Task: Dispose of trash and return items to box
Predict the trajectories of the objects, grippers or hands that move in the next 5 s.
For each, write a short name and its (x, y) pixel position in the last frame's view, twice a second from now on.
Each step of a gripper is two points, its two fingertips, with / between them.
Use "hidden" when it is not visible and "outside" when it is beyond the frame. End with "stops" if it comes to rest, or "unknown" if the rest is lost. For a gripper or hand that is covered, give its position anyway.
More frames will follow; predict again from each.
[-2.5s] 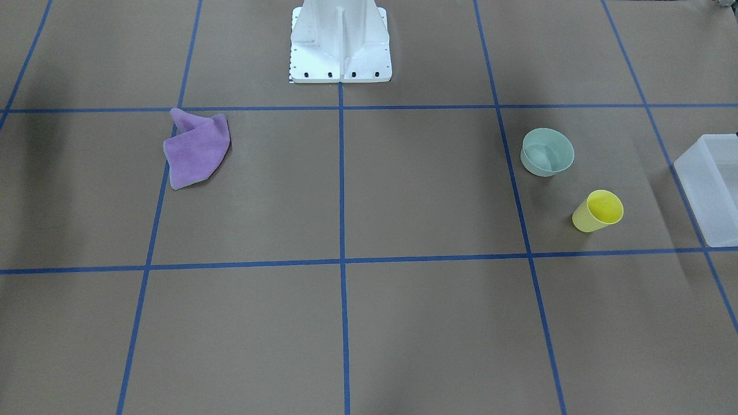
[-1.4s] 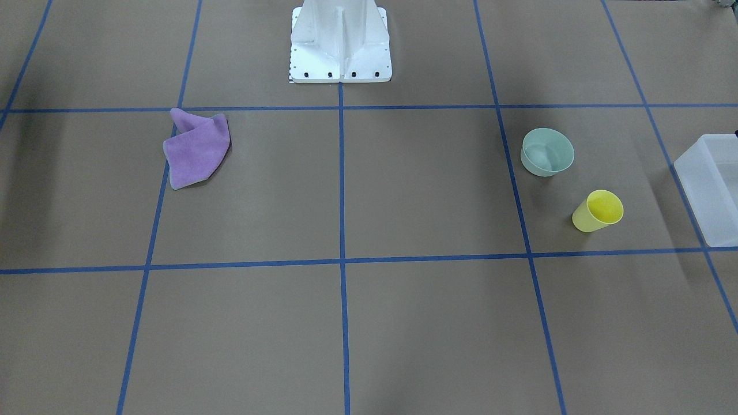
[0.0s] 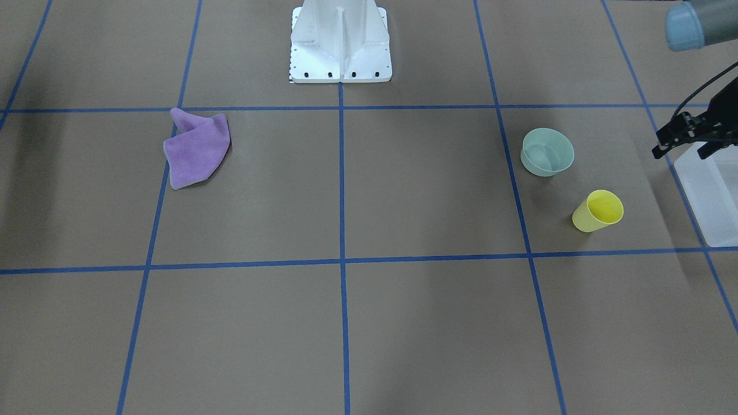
yellow cup: (597, 211) (597, 211) (597, 211) (597, 211) (597, 213) (603, 213) (624, 214) (720, 207) hidden hidden hidden
robot's left gripper: (699, 155)/(656, 155) (634, 179)/(593, 183) (608, 192)/(567, 196) (606, 211)/(566, 214) (603, 214)/(566, 217) (587, 215)/(574, 217) (630, 207)/(629, 207) outside outside outside outside

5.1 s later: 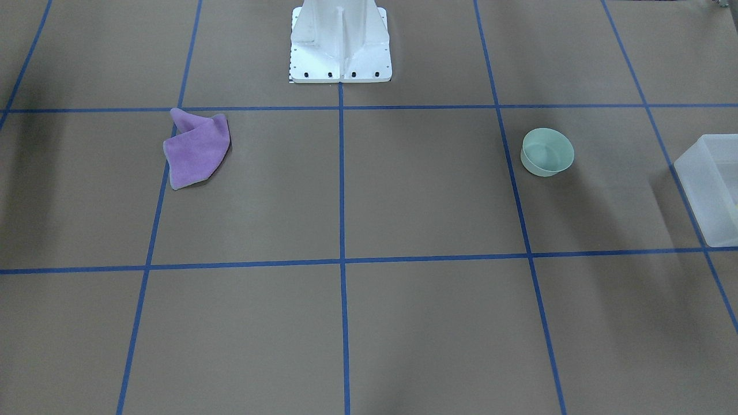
pale green bowl: (547, 152) (547, 152) (547, 152) (547, 152) (547, 152) (547, 154) (561, 156) (640, 155) (700, 154) hidden hidden
robot's left gripper: outside outside (727, 180)/(687, 181) (628, 164)/(592, 162) (594, 158)/(561, 156) (579, 160)/(560, 160) (569, 152)/(568, 152) (638, 150)/(636, 150) outside outside outside
robot's right gripper: outside outside outside outside outside (54, 184)/(10, 185) (81, 176)/(39, 177) (103, 171)/(61, 173) (132, 170)/(92, 171) (137, 170)/(97, 171) (139, 169)/(99, 171)

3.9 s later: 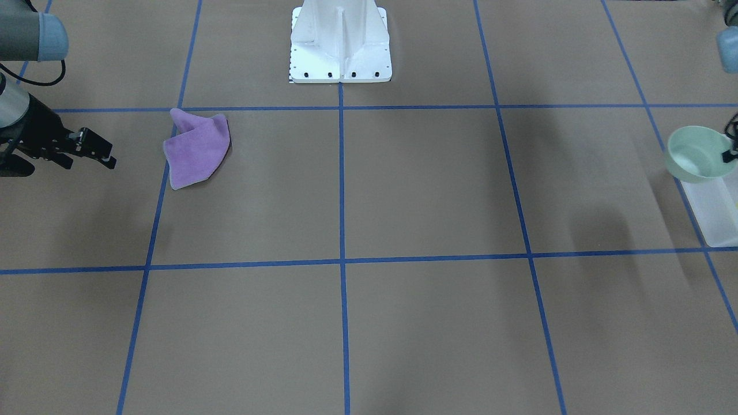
purple cloth: (196, 148) (196, 148) (196, 148) (196, 148) (196, 148) (196, 148) (196, 148) (196, 148) (196, 148) (196, 148) (169, 147)
robot's left gripper: (730, 158)/(728, 158) outside outside outside outside outside outside outside outside outside outside
robot's right gripper: (127, 170)/(87, 171) (136, 170)/(96, 171) (139, 169)/(99, 171) (140, 169)/(100, 171) (140, 170)/(101, 171) (142, 169)/(103, 171) (144, 169)/(104, 170) (149, 166)/(110, 168) (175, 157)/(137, 157) (217, 146)/(181, 144) (230, 139)/(198, 137)

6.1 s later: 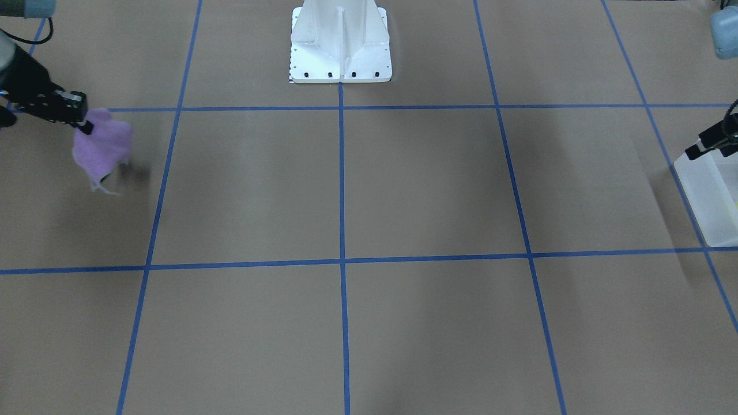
robot's left gripper: (723, 152)/(691, 155) (649, 156)/(619, 160) (608, 163)/(578, 169) (600, 164)/(569, 171) (600, 164)/(569, 171) (609, 161)/(577, 163) (641, 161)/(600, 158) (679, 164)/(632, 156) (698, 164)/(648, 156) stops
robot's right gripper: (110, 138)/(108, 138) outside outside outside outside outside outside (9, 169)/outside (13, 168)/outside (13, 168)/outside (8, 170)/outside

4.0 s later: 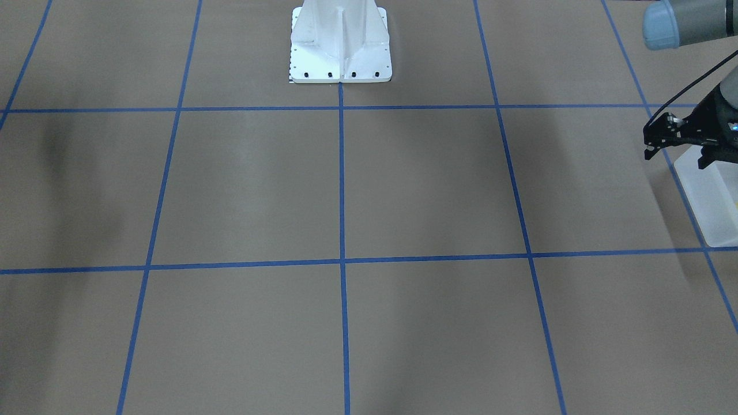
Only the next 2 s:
robot's left gripper: (698, 164)/(648, 156) (696, 163)/(647, 155) (693, 162)/(644, 153) (705, 157)/(657, 150) (724, 148)/(677, 144)
robot's right gripper: (13, 168)/outside (13, 168)/outside (8, 170)/outside (3, 169)/outside outside

